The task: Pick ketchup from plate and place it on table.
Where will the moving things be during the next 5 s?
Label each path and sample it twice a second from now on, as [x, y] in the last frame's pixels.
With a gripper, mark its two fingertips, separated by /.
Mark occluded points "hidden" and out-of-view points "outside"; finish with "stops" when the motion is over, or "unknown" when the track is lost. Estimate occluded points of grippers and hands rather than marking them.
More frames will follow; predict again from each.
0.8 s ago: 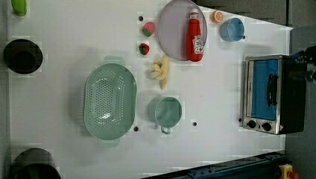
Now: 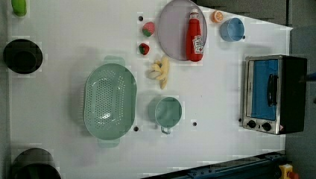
red ketchup bottle: [195, 37] [195, 37] [195, 37] [195, 37] [195, 37] [195, 37] [198, 32] [211, 28] [239, 29] [252, 54] [243, 76]
robot gripper: [307, 77]/[310, 94] [274, 66]/[278, 77] [241, 55]/[246, 60] [209, 44]/[214, 43] [193, 44]/[200, 43] [183, 47]/[194, 47] [187, 42]/[198, 43] [200, 38]/[211, 38] [225, 38]/[240, 39] [238, 63]/[254, 64] [230, 84]/[245, 85]

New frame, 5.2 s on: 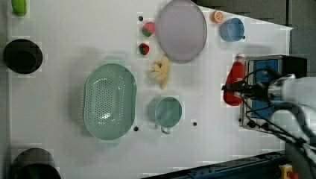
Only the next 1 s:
red ketchup bottle: [235, 82] [207, 93] [208, 94]
robot gripper: [222, 88]/[236, 89] [204, 94]/[215, 100] [234, 77]/[247, 90]

